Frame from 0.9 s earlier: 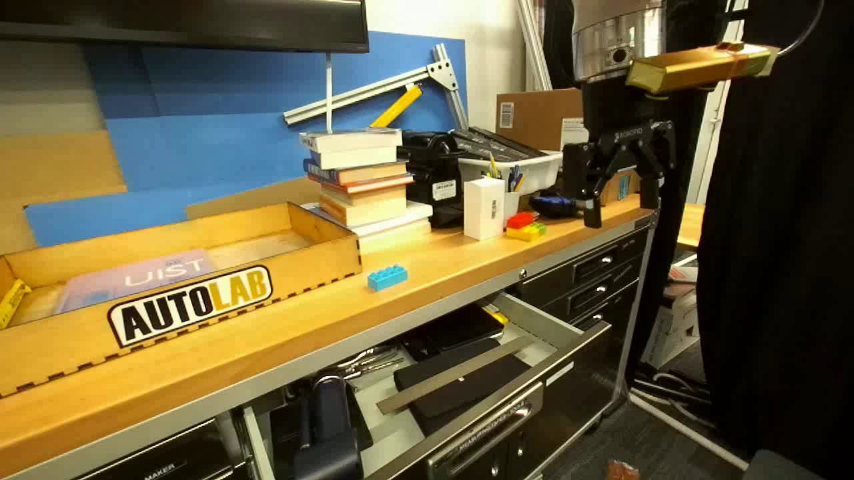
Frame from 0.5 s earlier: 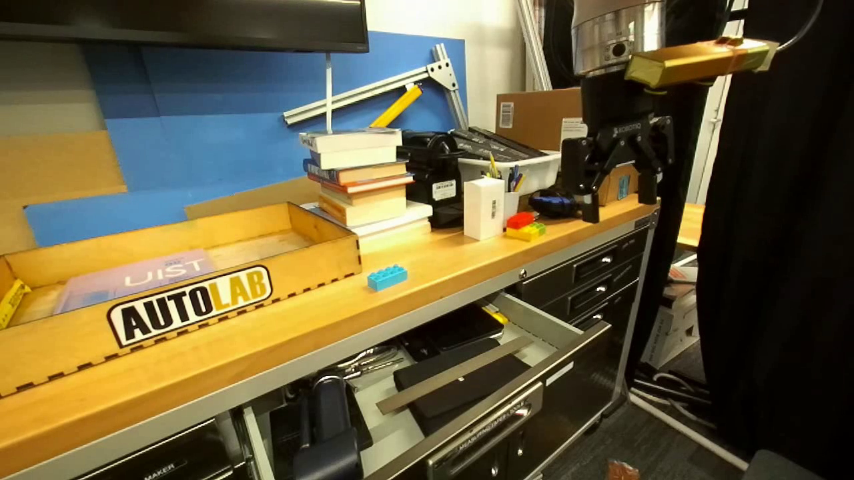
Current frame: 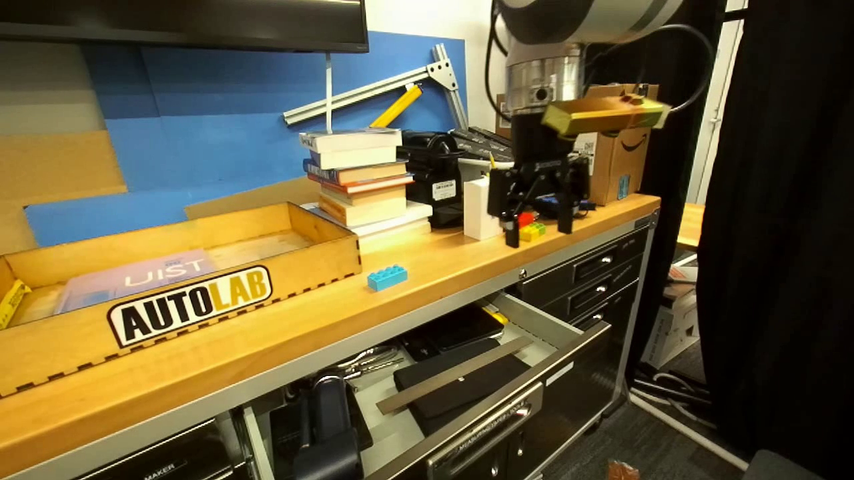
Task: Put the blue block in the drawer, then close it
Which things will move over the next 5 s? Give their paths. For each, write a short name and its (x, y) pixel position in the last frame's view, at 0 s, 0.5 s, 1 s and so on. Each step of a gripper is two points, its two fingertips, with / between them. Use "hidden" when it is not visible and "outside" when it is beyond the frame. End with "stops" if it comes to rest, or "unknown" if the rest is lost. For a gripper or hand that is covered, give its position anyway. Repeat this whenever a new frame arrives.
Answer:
blue toy block: (387, 277) (387, 277) (387, 277) (387, 277) (387, 277) (388, 277) (405, 276) (460, 295) (485, 333) (481, 361) (477, 369)
gripper: (563, 233)/(515, 247) (464, 255)/(422, 267) (423, 260)/(384, 273) (410, 268)/(373, 282) (405, 271)/(368, 285) (399, 274)/(368, 288) (414, 269)/(387, 282) (471, 278)/(444, 292) (500, 330)/(472, 347) (495, 350)/(455, 370) (519, 340)/(476, 359)

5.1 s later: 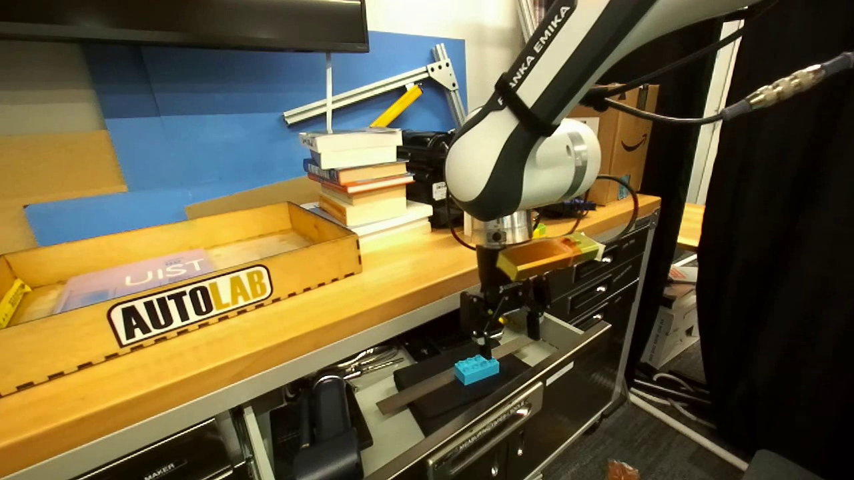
blue toy block: (476, 369) (480, 372) (495, 384) (500, 387) (493, 381) (471, 363) (450, 345) hidden hidden hidden hidden
black metal drawer: (424, 391) (428, 393) (438, 401) (441, 405) (436, 402) (421, 395) (406, 388) (389, 376) (382, 372) stops
gripper: (533, 339)/(489, 358) (578, 361)/(532, 380) (605, 365)/(557, 385) (643, 363)/(597, 385) (650, 387)/(611, 419) (609, 403)/(573, 438) (532, 388)/(492, 419) (480, 372)/(438, 395) (453, 359)/(408, 374) (460, 350)/(414, 364) (480, 288)/(429, 299)

